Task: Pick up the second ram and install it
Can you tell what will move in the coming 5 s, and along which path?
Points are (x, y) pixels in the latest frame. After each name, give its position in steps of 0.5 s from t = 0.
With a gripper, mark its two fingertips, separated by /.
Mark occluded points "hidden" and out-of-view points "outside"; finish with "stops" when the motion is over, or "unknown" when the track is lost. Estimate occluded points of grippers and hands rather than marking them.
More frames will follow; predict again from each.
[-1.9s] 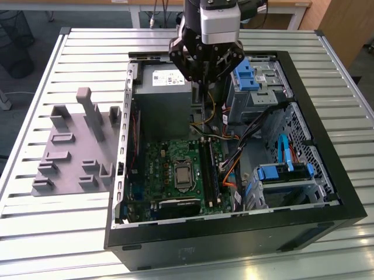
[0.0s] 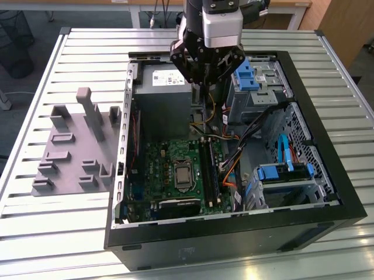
blue RAM stick: (205, 100) (206, 101) (207, 103) (208, 105) (209, 107) (209, 109) (209, 112) (209, 114) (210, 116) (210, 119) (210, 120)
black robot gripper: (206, 98)/(202, 98) (207, 100)/(203, 100) (209, 101)/(205, 101) (210, 103)/(206, 103) (210, 106)/(206, 106) (210, 108)/(206, 108) (211, 110)/(207, 110) (211, 112)/(207, 112) (211, 115)/(207, 115) (212, 117)/(207, 117) (212, 119)/(207, 119)

